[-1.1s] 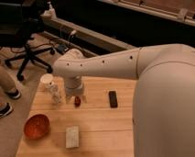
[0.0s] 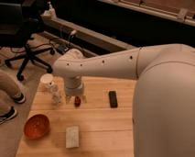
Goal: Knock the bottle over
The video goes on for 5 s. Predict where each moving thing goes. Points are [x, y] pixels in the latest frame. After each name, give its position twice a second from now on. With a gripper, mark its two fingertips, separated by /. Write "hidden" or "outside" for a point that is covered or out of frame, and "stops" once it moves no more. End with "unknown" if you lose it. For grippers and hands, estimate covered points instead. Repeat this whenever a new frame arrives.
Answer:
robot's right gripper: [68, 103]/[87, 101] [68, 103]/[87, 101] [68, 103]/[87, 101] [68, 103]/[87, 101] [68, 103]/[87, 101] [67, 102]/[86, 99] [55, 101]/[74, 95] [42, 103]/[53, 97] [35, 99]/[36, 98] [36, 94]/[38, 93] [47, 92]/[48, 92]

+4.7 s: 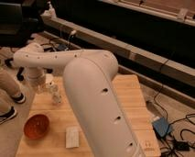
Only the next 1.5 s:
clear plastic bottle: [55, 93] [61, 92] [67, 91] [73, 89]
robot's right gripper: [40, 93]/[41, 93] [54, 91]/[55, 90] [56, 87]/[59, 87] [56, 87]/[58, 87]

